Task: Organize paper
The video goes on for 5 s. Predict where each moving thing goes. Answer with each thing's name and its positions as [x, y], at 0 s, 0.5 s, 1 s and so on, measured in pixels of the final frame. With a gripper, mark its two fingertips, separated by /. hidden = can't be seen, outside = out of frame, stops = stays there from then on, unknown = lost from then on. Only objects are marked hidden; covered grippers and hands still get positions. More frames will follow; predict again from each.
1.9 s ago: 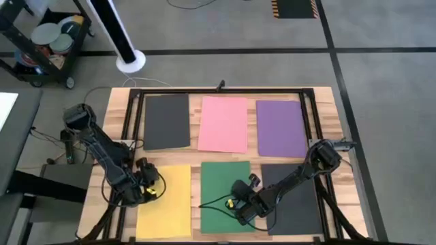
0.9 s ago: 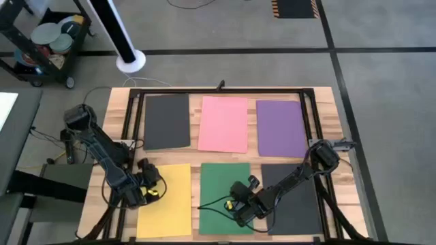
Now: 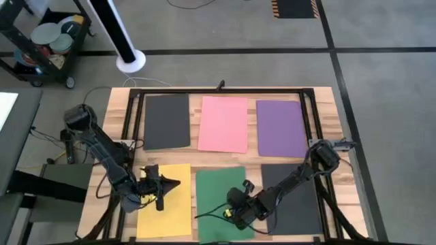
left gripper: [181, 183]/[180, 181] [196, 180]/[196, 178] [191, 163]/[190, 161] [187, 163]/[187, 162] [186, 150]/[185, 148] [189, 130]/[188, 128] [189, 116]/[188, 114] [184, 116]/[183, 114] [183, 116]/[182, 115] [180, 112]/[179, 110] [178, 109]/[177, 107]
right gripper: [228, 203]/[230, 201] [226, 206]/[228, 203] [232, 189]/[234, 185] [227, 177]/[228, 174] [214, 165]/[214, 162] [213, 154]/[213, 151] [213, 144]/[213, 141] [207, 148]/[207, 142] [193, 152]/[193, 143] [185, 150]/[185, 140] [184, 148]/[184, 138]

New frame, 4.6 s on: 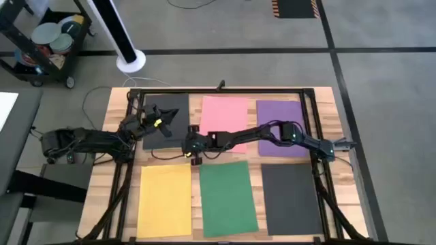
black paper sheet: [166, 121] [166, 121] [166, 121] [166, 120] [168, 122] [196, 135] [225, 148] [257, 165] [274, 182] [287, 196] [289, 196]
right gripper: [184, 150]/[184, 139] [184, 148]/[184, 137] [185, 146]/[185, 137] [185, 143]/[185, 140] [181, 145]/[181, 142] [196, 159]/[196, 156] [216, 174]/[216, 171] [256, 194]/[254, 191] [280, 212]/[278, 210] [299, 227]/[297, 225] [298, 228]/[294, 225]

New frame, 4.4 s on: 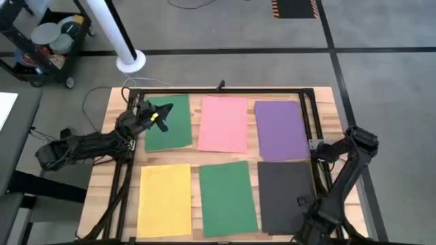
right gripper: [300, 227]/[298, 225] [298, 228]/[295, 225] [296, 229]/[291, 224] [294, 229]/[288, 224] [260, 213]/[254, 205] [241, 186]/[237, 178] [242, 179]/[238, 172] [241, 178]/[237, 171] [243, 169]/[239, 163] [250, 156]/[247, 150] [251, 151]/[248, 147]

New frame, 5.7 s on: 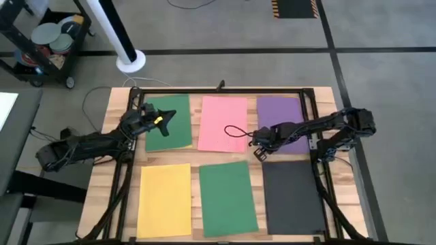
left gripper: [176, 112]/[176, 110] [176, 112]/[176, 110] [176, 112]/[176, 110] [176, 113]/[176, 111] [177, 114]/[176, 112] [179, 121]/[178, 119] [185, 133]/[184, 129] [185, 146]/[184, 140] [186, 153]/[184, 146] [186, 153]/[185, 144] [189, 152]/[187, 143]
right gripper: [251, 146]/[249, 143] [254, 153]/[253, 150] [255, 152]/[254, 149] [254, 150]/[252, 146] [253, 150]/[251, 147] [253, 163]/[251, 159] [251, 173]/[249, 169] [245, 159]/[243, 156] [241, 150]/[240, 147] [243, 148]/[242, 145] [244, 148]/[242, 144]

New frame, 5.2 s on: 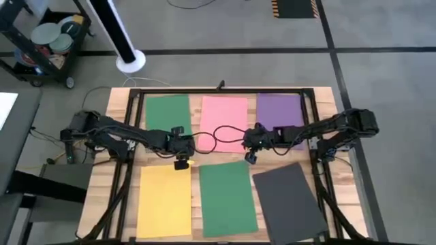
green paper sheet: [168, 122] [168, 122] [170, 133] [178, 145] [192, 161] [207, 177] [213, 184] [217, 187] [222, 189] [227, 190] [229, 190]
left gripper: [190, 152]/[188, 143] [190, 150]/[189, 147] [190, 158]/[189, 155] [195, 167]/[194, 165] [206, 179]/[205, 177] [218, 191]/[217, 189] [221, 197]/[221, 195] [229, 206]/[228, 203] [236, 210]/[235, 208] [239, 208]/[237, 206] [240, 209]/[239, 205]
right gripper: [244, 148]/[243, 144] [244, 148]/[243, 144] [244, 148]/[243, 144] [244, 147]/[243, 144] [245, 146]/[244, 143] [246, 145]/[245, 143] [251, 142]/[250, 139] [254, 141]/[254, 139] [255, 144]/[254, 142] [255, 148]/[255, 145] [256, 151]/[255, 148]

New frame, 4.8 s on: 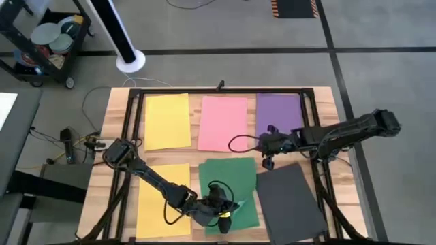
left gripper: [240, 207]/[239, 205] [239, 213]/[240, 205] [232, 217]/[235, 209] [225, 212]/[227, 207] [218, 203]/[218, 200] [210, 195]/[210, 192] [202, 187]/[202, 184] [198, 183]/[198, 180] [197, 180]/[197, 177] stops
right gripper: [255, 150]/[255, 148] [256, 152]/[255, 149] [254, 161]/[252, 159] [250, 168]/[248, 166] [248, 170]/[246, 167] [247, 171]/[245, 168] [246, 172]/[244, 169] [245, 172]/[243, 169] [245, 172]/[243, 169] stops

